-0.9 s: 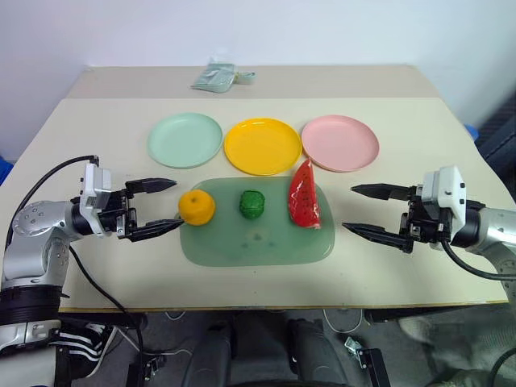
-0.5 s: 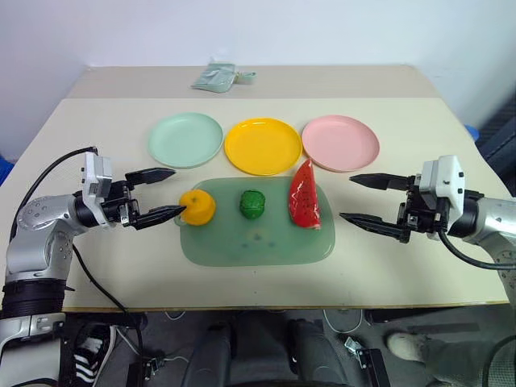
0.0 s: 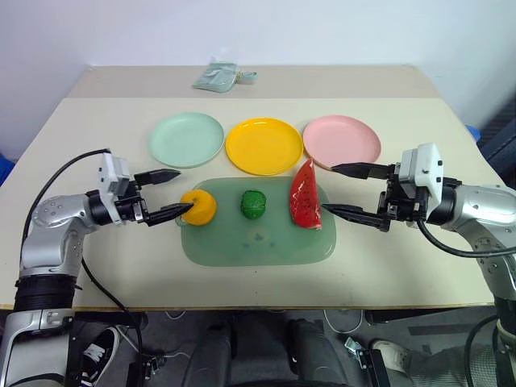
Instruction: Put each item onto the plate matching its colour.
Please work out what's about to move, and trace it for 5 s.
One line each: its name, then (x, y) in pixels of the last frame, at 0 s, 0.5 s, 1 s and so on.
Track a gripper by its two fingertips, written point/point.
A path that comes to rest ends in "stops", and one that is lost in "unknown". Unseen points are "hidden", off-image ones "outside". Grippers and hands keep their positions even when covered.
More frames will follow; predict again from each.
yellow-orange citrus fruit: (197, 207) (197, 207) (219, 182) (241, 157) (251, 150) (252, 152) (252, 152) (252, 152) (252, 152) (247, 152) (252, 152)
small green cabbage: (252, 204) (252, 204) (252, 204) (252, 204) (252, 204) (252, 204) (256, 201) (238, 180) (196, 159) (193, 144) (204, 144)
left gripper: (181, 173)/(194, 204) (200, 183)/(210, 213) (219, 162)/(235, 184) (238, 140)/(260, 155) (251, 114)/(267, 138) (254, 152)/(260, 187) (262, 180)/(269, 209) (241, 166)/(252, 180) (184, 141)/(203, 136) (202, 129)/(218, 151) (206, 156)/(209, 190)
right gripper: (331, 168)/(321, 205) (321, 171)/(313, 210) (329, 152)/(314, 187) (337, 133)/(316, 164) (339, 126)/(316, 155) (331, 135)/(313, 167) (327, 139)/(310, 172) (331, 133)/(312, 165) (339, 119)/(317, 150) (324, 131)/(303, 157) (320, 119)/(297, 152)

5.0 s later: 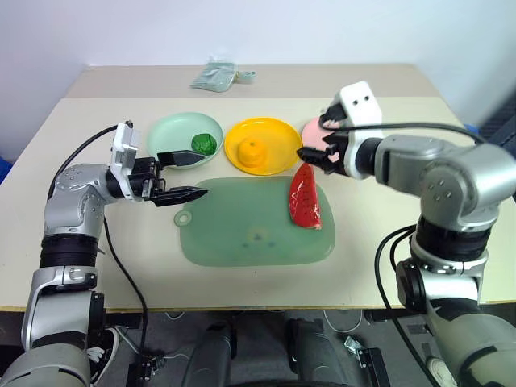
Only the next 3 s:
yellow-orange citrus fruit: (252, 152) (246, 152) stops
small green cabbage: (204, 144) (197, 144) (197, 144) (196, 144) (193, 145) (192, 146) (196, 145)
red watermelon slice: (304, 198) (301, 198) (302, 197) (311, 191) (332, 158) (342, 135) (347, 135)
left gripper: (206, 156)/(209, 190) (214, 160)/(215, 193) (213, 160)/(215, 193) (211, 157)/(216, 189) (209, 142)/(219, 174) (202, 140)/(217, 170) (186, 158)/(199, 188)
right gripper: (320, 119)/(297, 152) (306, 137)/(290, 171) (303, 163)/(289, 187) (311, 170)/(300, 182) (333, 140)/(324, 150) (341, 120)/(332, 129) (322, 142)/(310, 169)

